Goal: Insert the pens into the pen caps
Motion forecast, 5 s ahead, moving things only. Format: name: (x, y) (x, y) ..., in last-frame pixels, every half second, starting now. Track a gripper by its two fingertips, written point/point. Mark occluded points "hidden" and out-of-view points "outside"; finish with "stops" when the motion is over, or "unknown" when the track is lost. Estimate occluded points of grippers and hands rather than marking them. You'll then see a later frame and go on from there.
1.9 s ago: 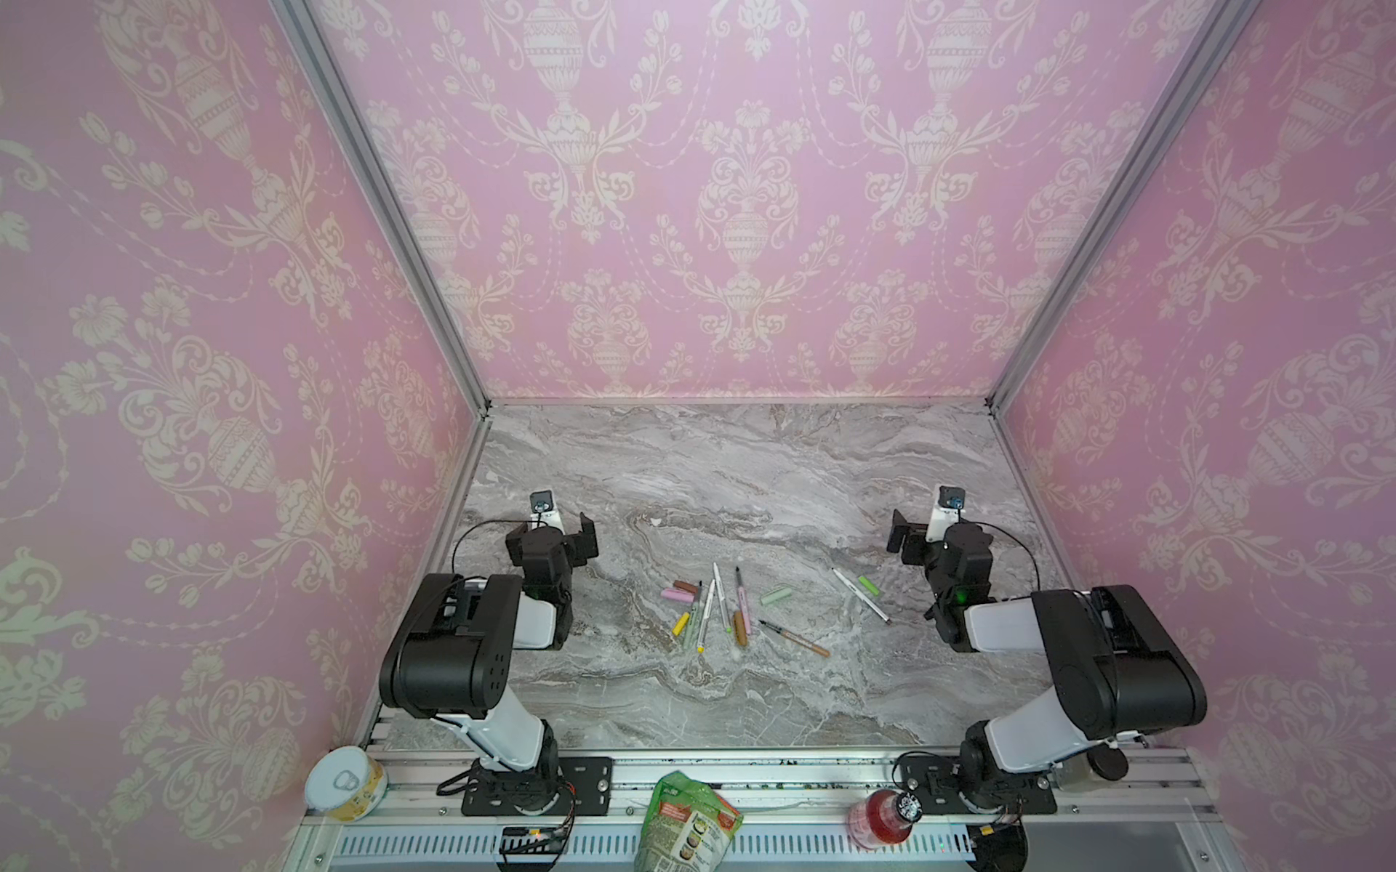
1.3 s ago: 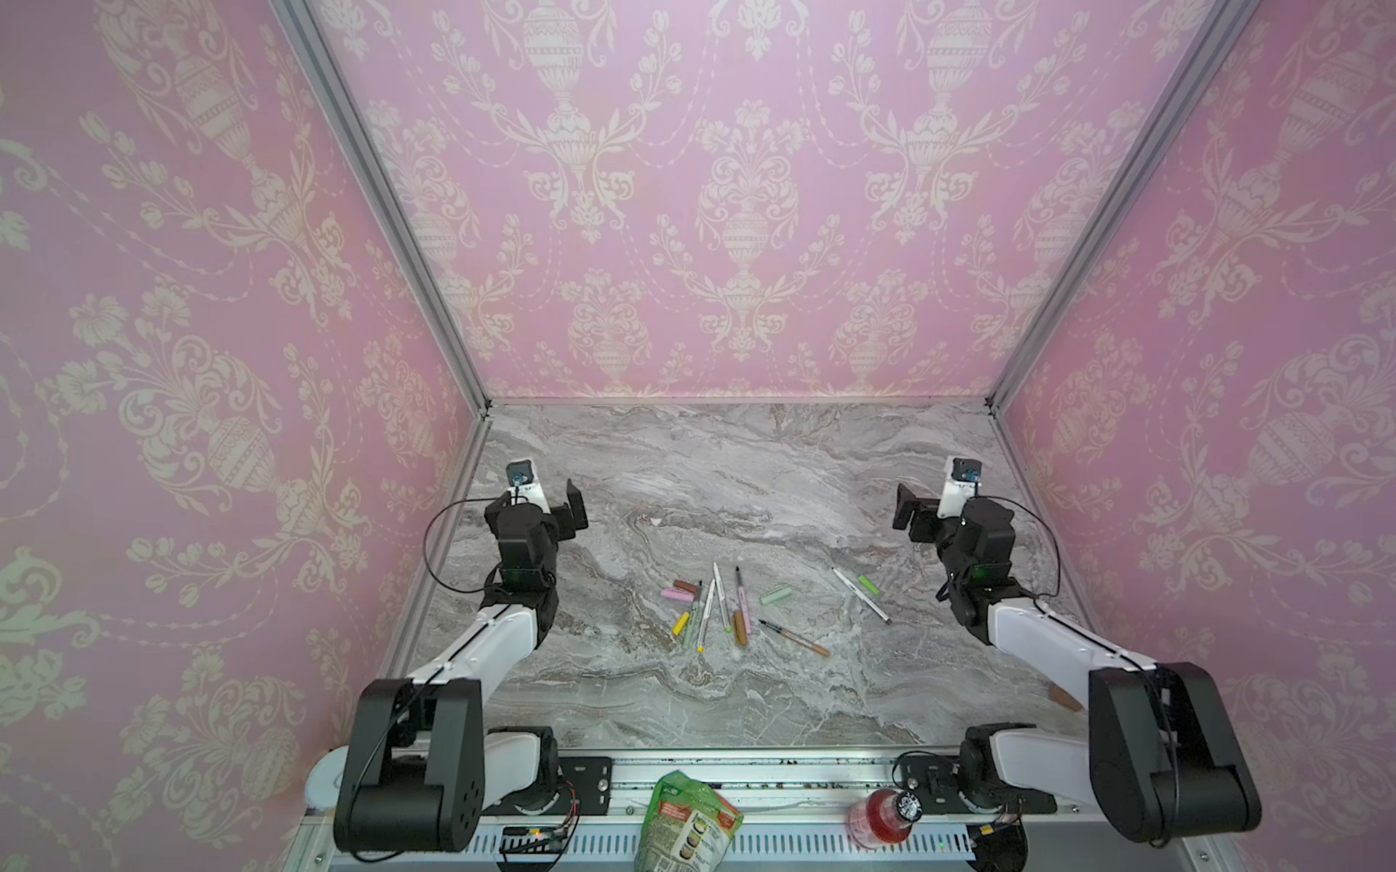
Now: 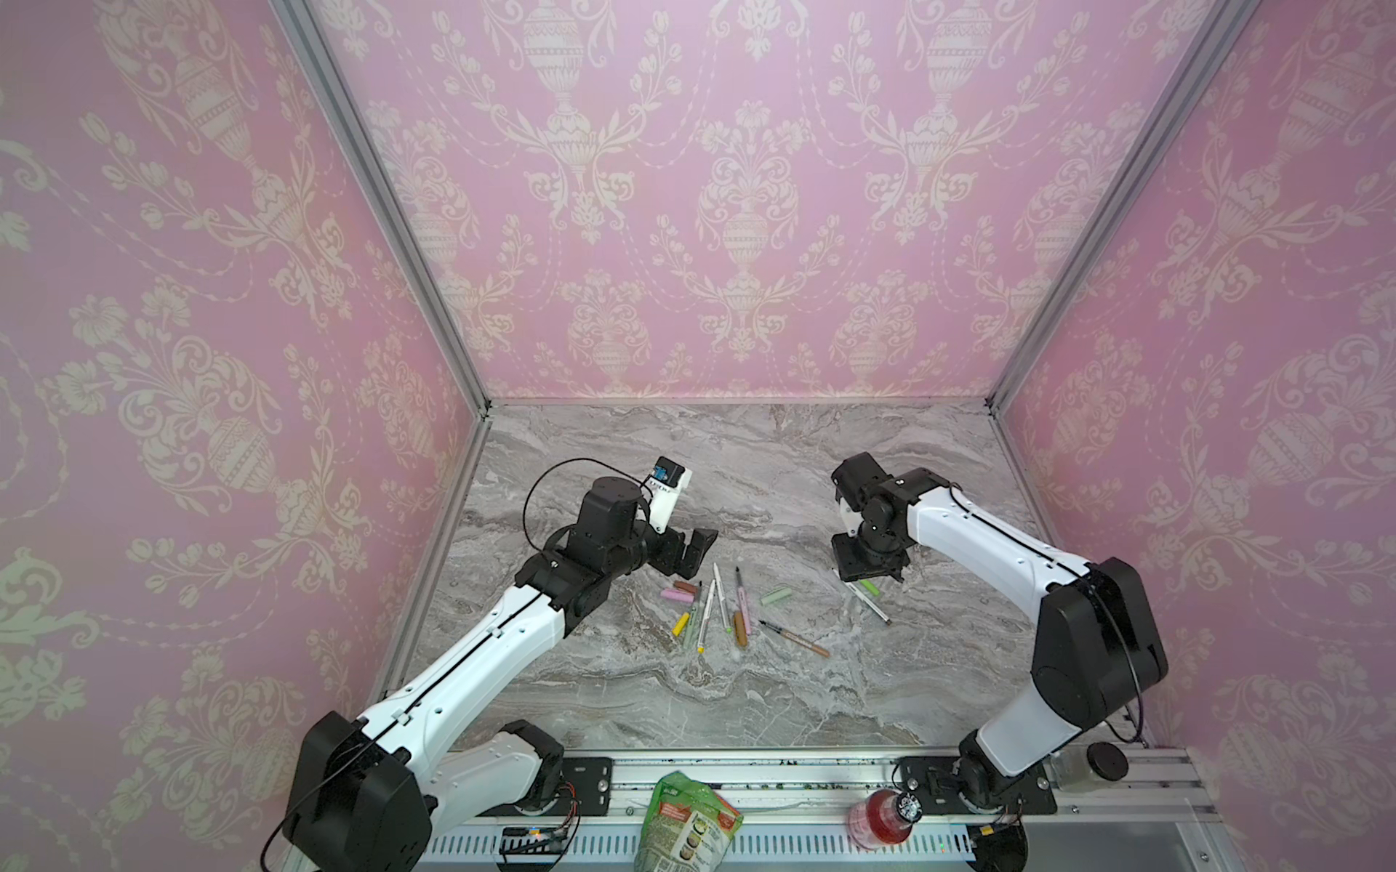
white pen: (864, 597) (864, 597) (864, 597) (860, 601) (846, 612) (838, 602) (811, 559) (788, 533) (776, 538) (766, 536) (691, 530)
robot's left gripper: (668, 507)/(715, 535) (669, 509)/(716, 536) (671, 510)/(718, 537) (671, 510)/(718, 537) (671, 498)/(720, 521) (672, 521)/(720, 534) (708, 536)/(746, 543) (749, 553)/(782, 556) (775, 541)/(796, 542) (777, 538)/(780, 538) (687, 534)/(693, 535)
robot's right gripper: (843, 576)/(867, 571) (832, 586)/(850, 582) (830, 584)/(850, 578) (830, 589)/(846, 584) (832, 589)/(835, 588) (826, 571)/(829, 571) (808, 523)/(811, 523) (790, 495)/(793, 496) (780, 500)/(782, 501) (779, 499)/(782, 500) (752, 505)/(770, 507)

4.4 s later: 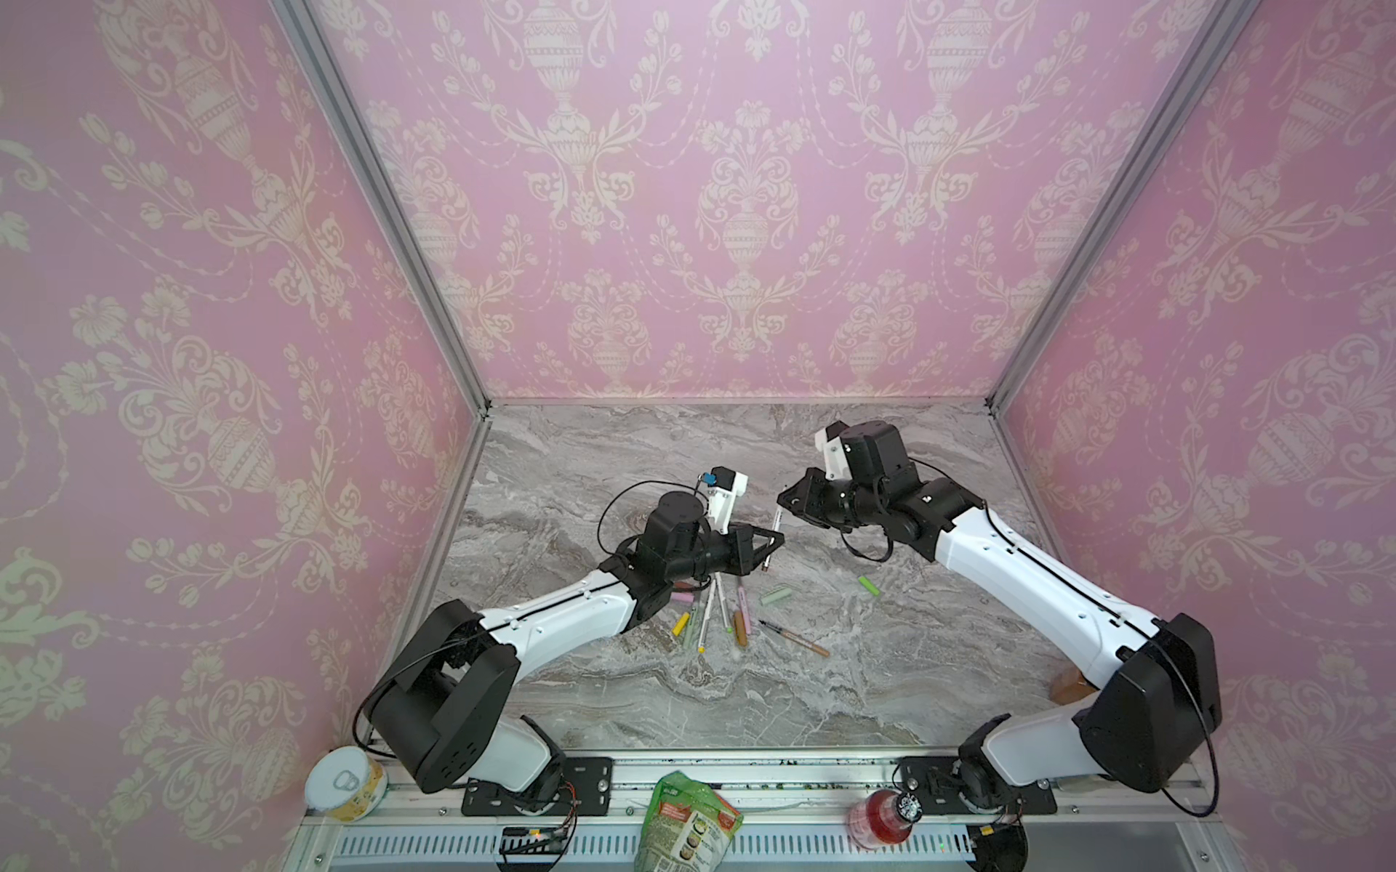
white pen: (772, 538) (710, 528) (599, 543) (596, 554) (596, 554) (596, 554) (596, 553) (597, 552) (612, 553) (634, 554) (658, 554)
brown pen cap: hidden (685, 586) (685, 586) (685, 586) hidden hidden hidden hidden hidden hidden (814, 580)
robot's left gripper: (779, 538)/(782, 538) (712, 536)/(717, 536) (601, 560)/(607, 559) (599, 571)/(604, 570) (599, 569)/(605, 568) (600, 569)/(606, 568) (599, 567)/(605, 566) (601, 566)/(607, 565) (613, 565)/(618, 565) (638, 566)/(643, 566) (663, 566)/(668, 567)
robot's right gripper: (780, 498)/(783, 500) (760, 501)/(777, 505) (678, 565)/(698, 557) (683, 585)/(697, 574) (689, 589)/(701, 579) (683, 584)/(696, 572) (685, 577)/(691, 572) (685, 569)/(689, 566) (728, 532)/(732, 530) (807, 567)/(811, 566) (804, 573)/(821, 567)

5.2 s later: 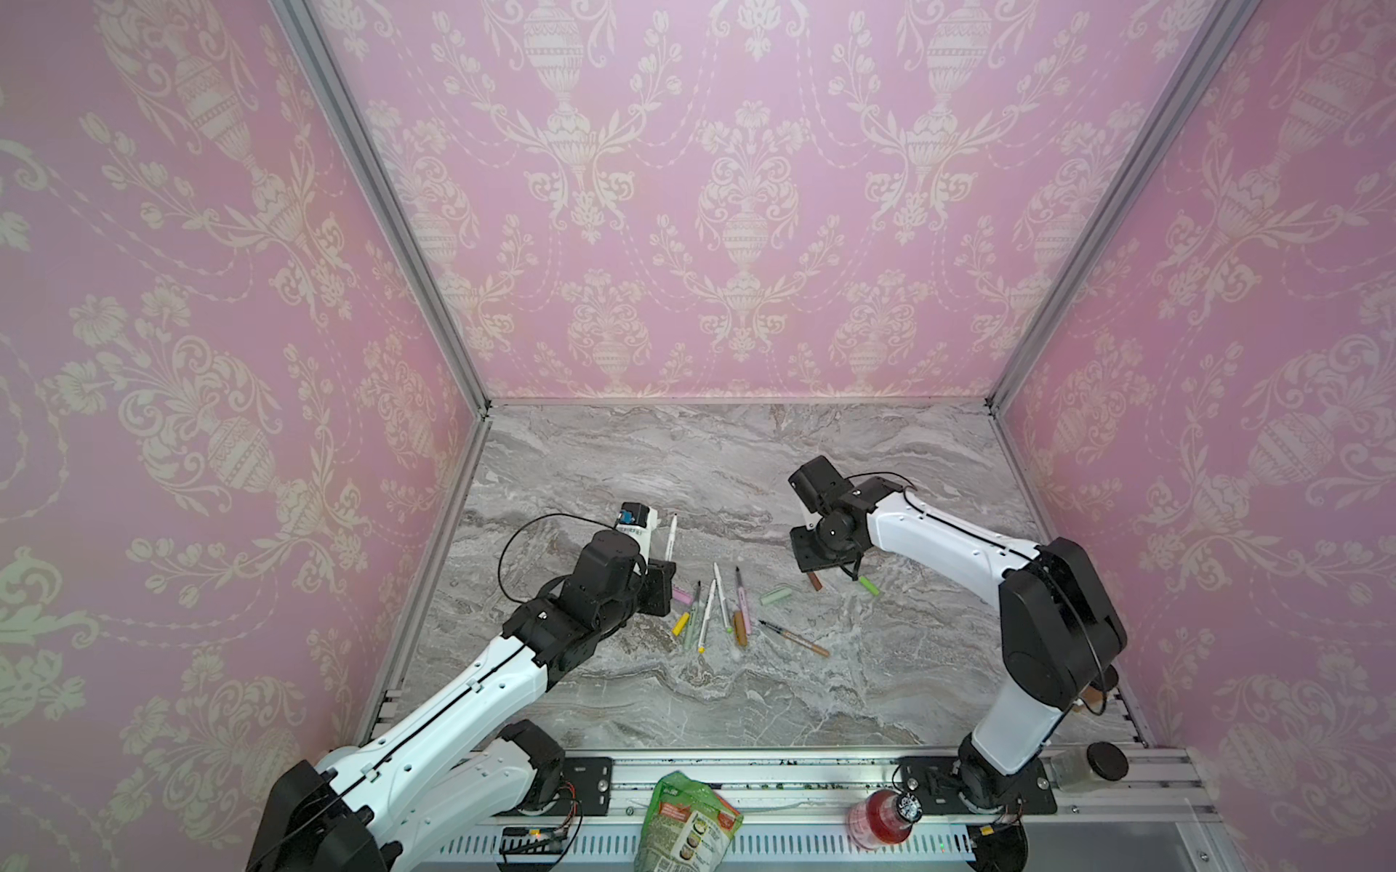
white pen: (667, 554) (670, 554) (671, 551) (672, 547) (674, 545) (674, 545) (674, 545) (670, 541) (673, 543) (675, 544) (696, 549)
brown pen cap: (814, 580) hidden hidden hidden hidden hidden (824, 547) (827, 547) (824, 552) (821, 557) (817, 539)
robot's right gripper: (800, 561)/(821, 557) (784, 592)/(806, 598) (792, 579)/(813, 589) (805, 555)/(826, 566) (815, 546)/(841, 558) (824, 535)/(843, 544) (826, 538)/(837, 541) stops

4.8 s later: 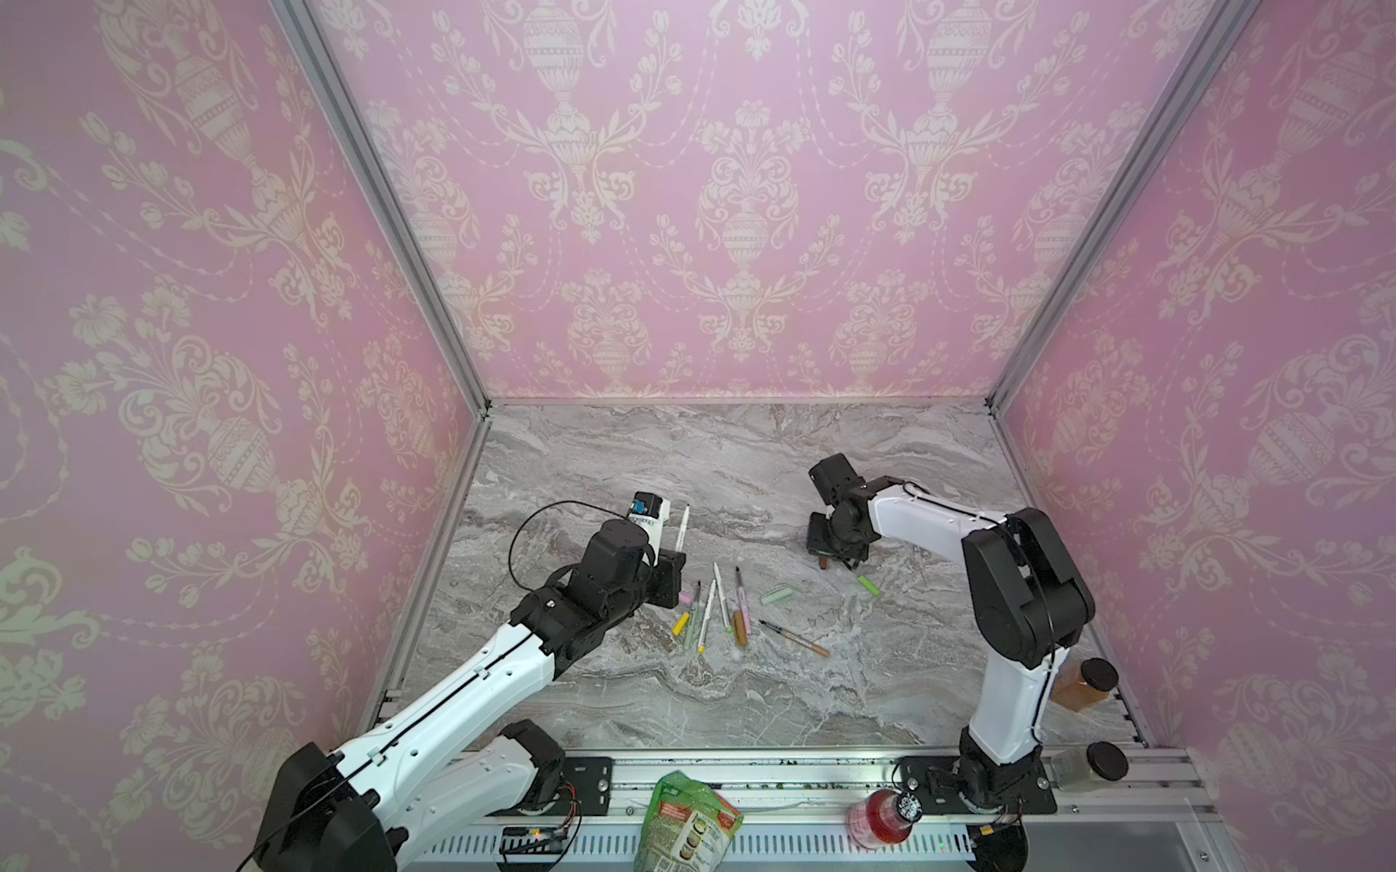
white pen: (678, 543) (722, 558) (744, 556) stops
brown pen cap: (822, 560) (809, 508) (777, 504) (770, 504) stops
robot's left gripper: (679, 558)/(684, 559) (722, 574)/(727, 575) (743, 573)/(747, 575) stops
robot's right gripper: (821, 551)/(826, 552) (810, 499)/(814, 501) (776, 492)/(779, 494) (767, 491)/(770, 494) stops

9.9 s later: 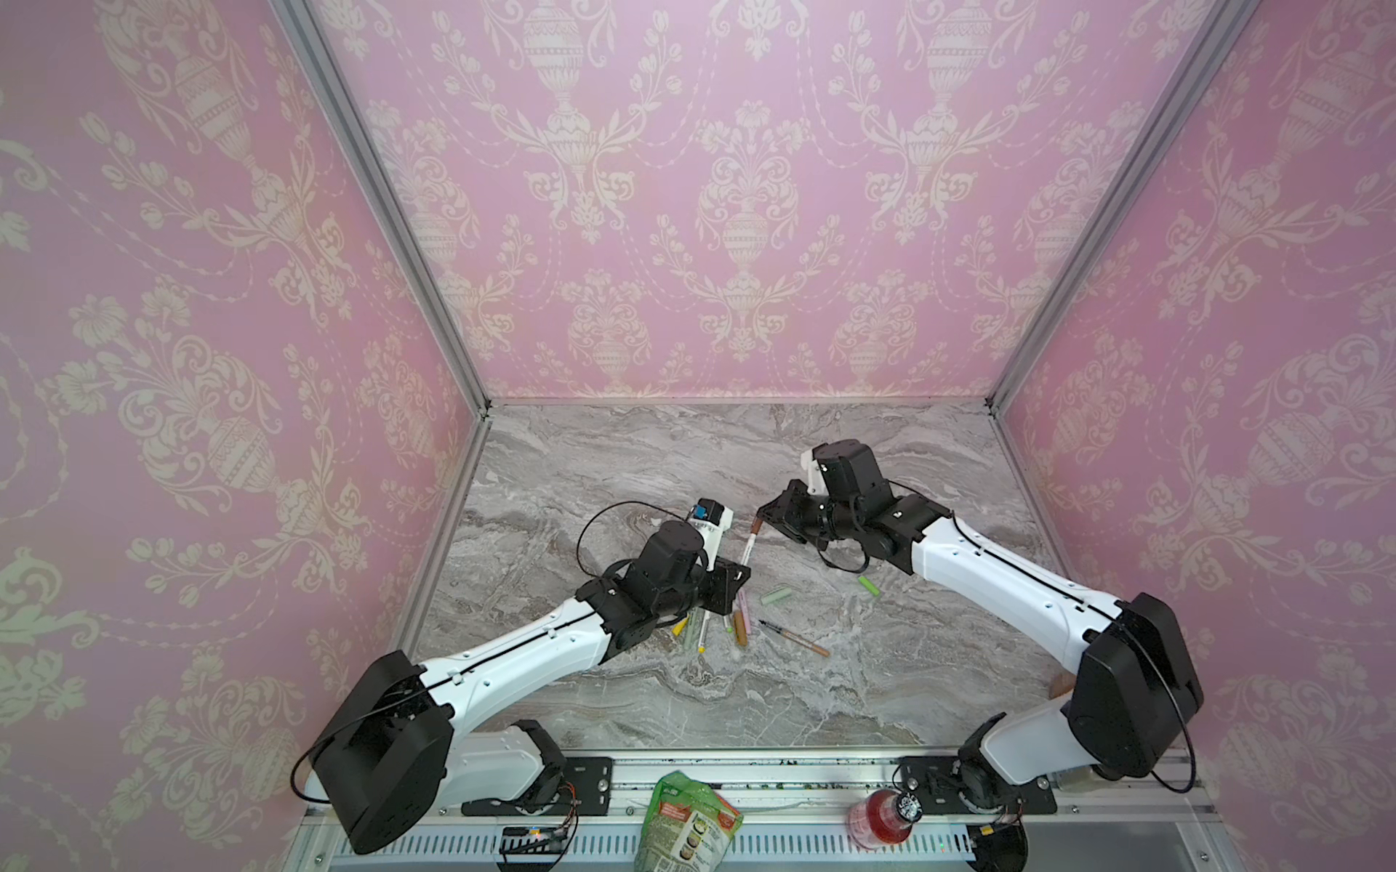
brown pen cap: (757, 523) (759, 523) (761, 523) (777, 530) (786, 527) (784, 525) hidden (774, 519) (773, 519) stops
robot's right gripper: (759, 513)/(763, 515) (752, 521)/(756, 524) (745, 524)/(760, 533) (772, 483)/(792, 494) (773, 500)/(773, 500) (768, 495)/(768, 495) (750, 517)/(750, 517) (761, 467)/(778, 475) (770, 499)/(780, 503) (765, 505)/(768, 506) (757, 501)/(761, 502)

